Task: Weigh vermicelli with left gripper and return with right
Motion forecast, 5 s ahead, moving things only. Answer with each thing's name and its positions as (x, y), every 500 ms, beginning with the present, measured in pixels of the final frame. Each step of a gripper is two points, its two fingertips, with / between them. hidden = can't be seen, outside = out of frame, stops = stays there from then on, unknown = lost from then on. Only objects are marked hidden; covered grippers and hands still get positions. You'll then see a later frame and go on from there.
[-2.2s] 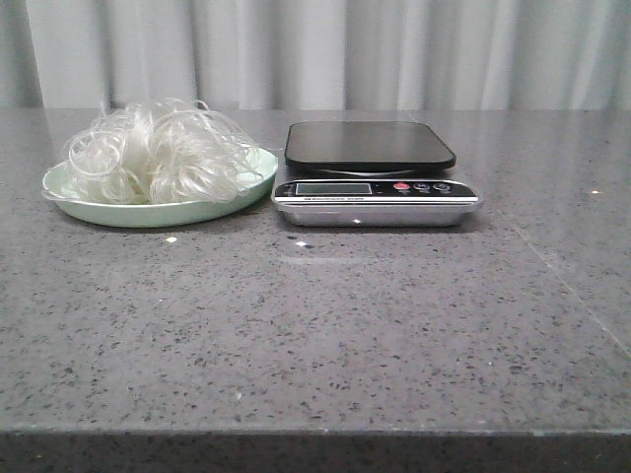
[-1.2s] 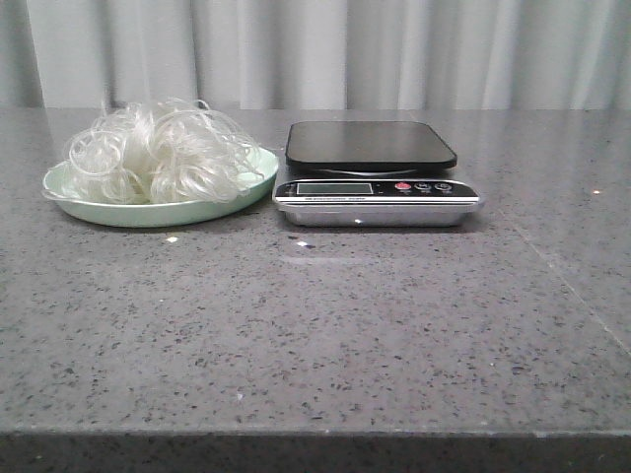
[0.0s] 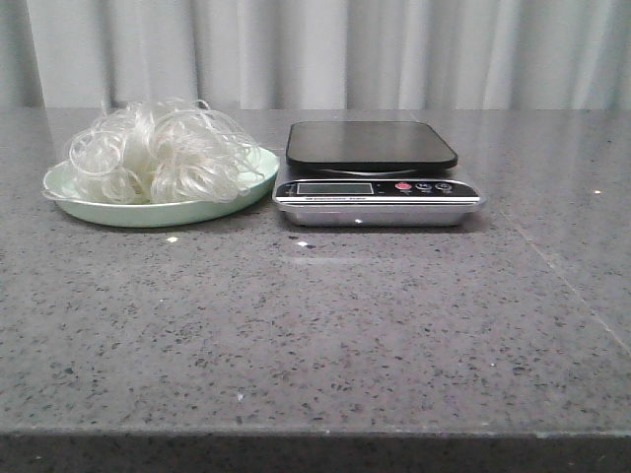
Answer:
white vermicelli bundle: (159, 155) (159, 154) (159, 153) (169, 123) (207, 85) (347, 47) (355, 117) stops
left gripper: outside outside (124, 86)/(194, 83) (141, 72)/(189, 68) (158, 57)/(183, 53) outside (326, 70)/(384, 71) outside outside outside outside

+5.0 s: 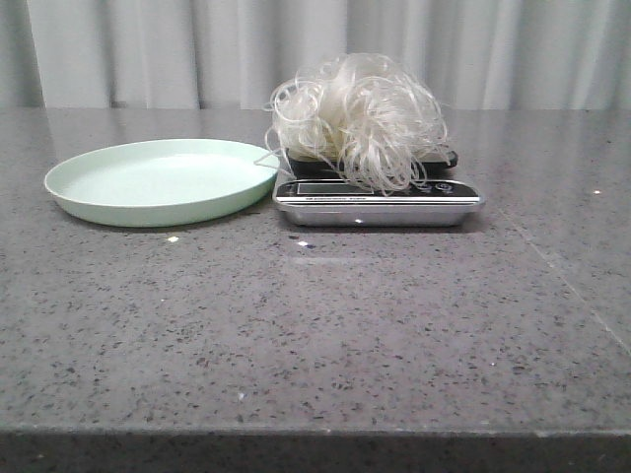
white vermicelli bundle: (357, 116) (357, 116) (357, 118) (358, 120) (359, 123) (332, 107) (172, 44) (154, 147) stops
pale green plate: (161, 182) (161, 182) (161, 182) (161, 182) (161, 182) (147, 180) stops
digital kitchen scale: (375, 175) (375, 175) (375, 175) (375, 175) (375, 175) (356, 170) stops
right gripper: outside outside outside outside (317, 95)/(398, 90) (303, 74)/(343, 59) outside (114, 37)/(208, 52) outside outside outside

